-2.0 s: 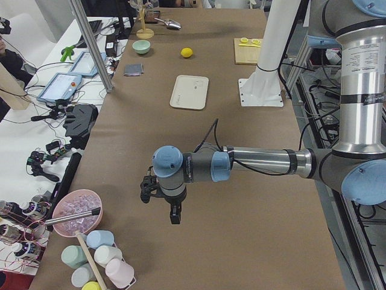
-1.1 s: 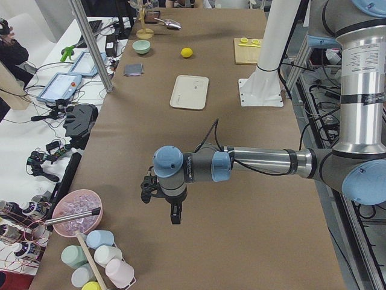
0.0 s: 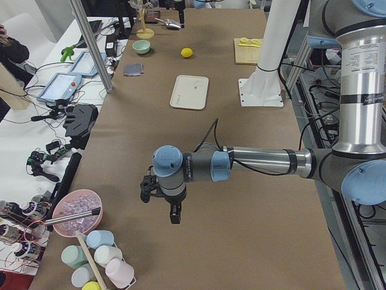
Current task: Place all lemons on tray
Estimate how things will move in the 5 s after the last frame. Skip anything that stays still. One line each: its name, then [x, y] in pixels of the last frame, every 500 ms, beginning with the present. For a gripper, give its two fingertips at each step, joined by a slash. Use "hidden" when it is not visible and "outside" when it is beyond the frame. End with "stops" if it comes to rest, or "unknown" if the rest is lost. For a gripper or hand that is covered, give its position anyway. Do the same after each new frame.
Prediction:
yellow lemon: [187, 53] [187, 53] [187, 53] [187, 53] [187, 53] [187, 53] [186, 53] [183, 53] [183, 57] [184, 65] [185, 73]
green lime: hidden hidden hidden [189, 157] [189, 157] [189, 157] [189, 157] [189, 157] [187, 149] [183, 131] [178, 113]
left gripper: [176, 223]/[176, 216] [174, 205]/[175, 198] [173, 187]/[174, 180] [172, 169]/[173, 162] [177, 165]/[177, 159] [181, 161]/[181, 156] [182, 163]/[183, 157] [183, 164]/[184, 158] [182, 156]/[183, 150] [178, 138]/[180, 132] [173, 119]/[176, 114]
right gripper: [182, 28]/[182, 25] [184, 36]/[183, 33] [185, 44]/[185, 41] [186, 52]/[186, 49] [186, 54]/[186, 50] [186, 55]/[186, 52] [186, 56]/[185, 52] [184, 57]/[184, 53] [184, 61]/[183, 56] [186, 68]/[183, 64] [188, 75]/[184, 71]

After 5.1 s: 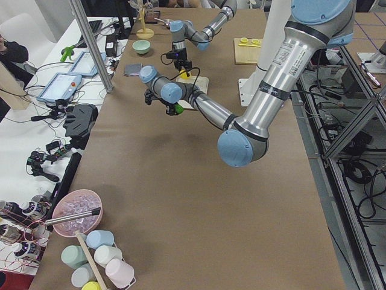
green lime: [177, 109] [180, 103] [183, 97] [185, 93] [185, 95] stops
left gripper: [173, 115]/[175, 109] [176, 108]/[178, 103] [180, 101]/[182, 96] [181, 97]/[182, 93] [173, 99]/[175, 95] [166, 101]/[168, 98] [157, 129]/[159, 125] [148, 159]/[151, 155] [153, 189]/[156, 183] [168, 207]/[169, 201] [170, 212]/[172, 205]
right gripper: [188, 76]/[184, 72] [185, 67]/[180, 64] [181, 59]/[175, 56] [181, 49]/[175, 46] [187, 37]/[184, 34] [193, 25]/[192, 23] outside outside outside outside outside

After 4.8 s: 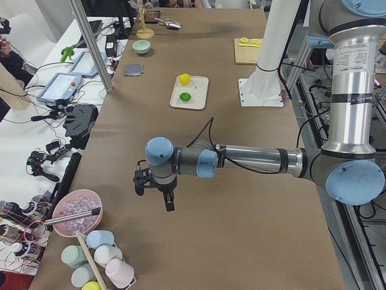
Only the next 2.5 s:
left gripper: [170, 211]/[171, 204] [171, 215]/[172, 208] [172, 219]/[173, 212] [173, 222]/[174, 215] stops

